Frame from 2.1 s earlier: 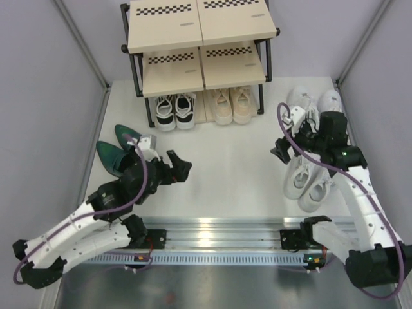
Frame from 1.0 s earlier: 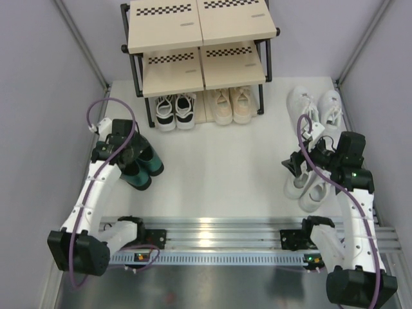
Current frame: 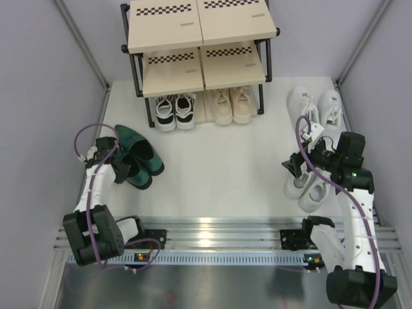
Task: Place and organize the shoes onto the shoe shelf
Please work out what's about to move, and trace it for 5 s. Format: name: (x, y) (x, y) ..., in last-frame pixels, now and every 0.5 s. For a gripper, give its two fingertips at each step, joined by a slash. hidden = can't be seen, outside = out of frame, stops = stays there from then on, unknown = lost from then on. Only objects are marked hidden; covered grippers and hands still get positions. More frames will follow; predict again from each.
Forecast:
green leather loafer: (124, 165) (132, 148) (150, 138) (189, 153) (221, 166) (241, 163) (252, 157) (264, 147) (263, 138) (267, 139) (272, 140)
left gripper: (131, 167)/(121, 182) (134, 163)/(128, 172) (146, 162)/(143, 166) (178, 169)/(174, 174) (205, 175)/(200, 181) (225, 171)/(220, 178) (227, 169)/(219, 169) (227, 170)/(216, 158) (239, 179)/(228, 167) (243, 178)/(232, 165) (248, 177)/(237, 164)
right gripper: (282, 164)/(297, 178) (282, 164)/(297, 178) (280, 165)/(295, 166) (268, 152)/(284, 137) (254, 133)/(270, 127) (253, 138)/(264, 133) (261, 136)/(269, 133) (276, 126)/(283, 126) (277, 117)/(283, 121) (279, 117)/(284, 120) (281, 118)/(286, 120)

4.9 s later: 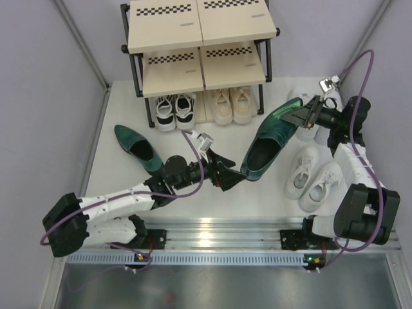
green leather loafer: (270, 140) (279, 142) (280, 141) (281, 137) (280, 134) (279, 130) (276, 129) (270, 133) (258, 132) (251, 131) (247, 131)
left gripper: (247, 176)/(236, 164) (258, 182)/(247, 168) (264, 185)/(253, 168) (265, 182)/(254, 166) (265, 173)/(256, 162) (265, 164)/(259, 158) (262, 160)/(256, 156) (254, 157)/(249, 154) (238, 151)/(234, 148) (230, 149)/(225, 146) (223, 148)/(219, 146)
right gripper: (280, 117)/(285, 120) (287, 120)/(292, 122) (287, 119)/(292, 121) (289, 114)/(294, 117) (290, 109)/(295, 114) (292, 104)/(296, 110) (289, 105)/(294, 110) (283, 111)/(288, 116) (276, 121)/(280, 124) (275, 120)/(279, 123) (275, 117)/(279, 120)

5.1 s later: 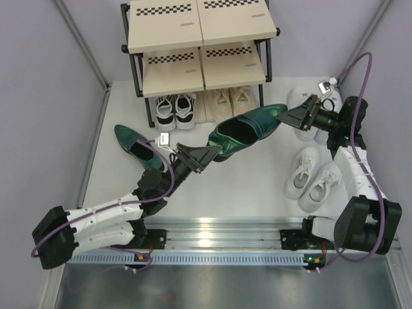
green leather loafer: (246, 131) (234, 126) (212, 108) (185, 85) (164, 74) (154, 66) (154, 62) (159, 63) (161, 67) stops
left gripper: (222, 148)/(218, 145) (211, 142)/(207, 140) (195, 124)/(190, 123) (171, 103)/(166, 102) (156, 89)/(152, 88) (150, 80)/(146, 79) (153, 75)/(149, 74) (161, 76)/(157, 74) (173, 90)/(163, 79) (165, 104)/(163, 88) (158, 120)/(162, 102)
right gripper: (275, 117)/(279, 120) (279, 110)/(282, 113) (284, 113)/(287, 116) (287, 117)/(290, 120) (289, 117)/(293, 121) (290, 118)/(293, 121) (292, 118)/(295, 121) (294, 117)/(297, 121) (294, 118)/(297, 122) (294, 119)/(297, 123) (293, 123)/(297, 125)

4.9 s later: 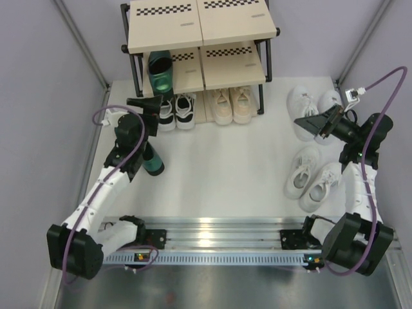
green leather loafer: (139, 149) (139, 149) (139, 149) (146, 152) (165, 158) (188, 169) (221, 176) (245, 176) (248, 176) (250, 176) (256, 183)
left gripper: (159, 115)/(162, 97) (155, 152)/(157, 138) (145, 169)/(149, 156) (142, 172)/(148, 160) (158, 179)/(163, 170) (177, 189)/(179, 184) (207, 193)/(211, 187) (230, 193)/(235, 186) (234, 193)/(239, 187) (235, 192)/(239, 186) (228, 181)/(227, 177)
right gripper: (294, 120)/(297, 124) (286, 143)/(297, 137) (281, 158)/(296, 147) (278, 162)/(291, 149) (268, 169)/(277, 150) (260, 172)/(265, 148) (256, 173)/(261, 154) (249, 177)/(255, 164) (243, 178)/(249, 169) (241, 178)/(246, 172) (250, 178)/(253, 172)

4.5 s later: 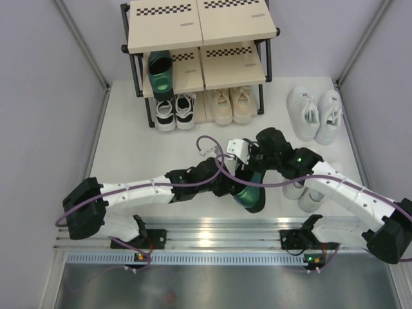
green leather loafer: (249, 175) (255, 183) (259, 188) (257, 187) (258, 189) (237, 187) (227, 182) (223, 176) (220, 171) (220, 160) (222, 133)
left gripper: (236, 193)/(240, 187) (229, 182)/(228, 177) (224, 172)/(219, 168) (230, 168)/(226, 164) (237, 167)/(233, 162) (214, 169)/(211, 165) (204, 167)/(200, 164) (199, 163)/(195, 160) (195, 159)/(192, 157) (186, 157)/(182, 155) (162, 151)/(158, 150)
right gripper: (240, 178)/(245, 173) (250, 178)/(253, 172) (257, 175)/(258, 170) (255, 172)/(256, 167) (255, 173)/(256, 169) (257, 183)/(265, 172) (252, 183)/(254, 168) (248, 178)/(249, 168) (247, 171)/(248, 166) (248, 159)/(249, 155) (251, 130)/(253, 126)

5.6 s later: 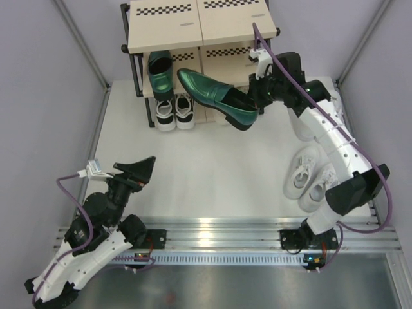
green leather loafer: (219, 98) (217, 82) (211, 71) (208, 68) (206, 67) (204, 66) (204, 66) (204, 66) (203, 66) stops
left gripper: (156, 158)/(152, 156) (156, 158)/(153, 156) (158, 158)/(154, 156) (159, 158)/(156, 156) (161, 159)/(157, 157) (162, 160)/(159, 158) (164, 161)/(161, 160) (165, 164)/(162, 162) stops
right gripper: (248, 102)/(250, 97) (243, 91)/(245, 86) (233, 83)/(235, 79) (225, 78)/(228, 73) (217, 73)/(222, 69) (211, 71)/(216, 64) (218, 93)/(212, 69) (222, 110)/(210, 98) (222, 104)/(211, 89) (216, 97)/(207, 83) (209, 95)/(201, 82)

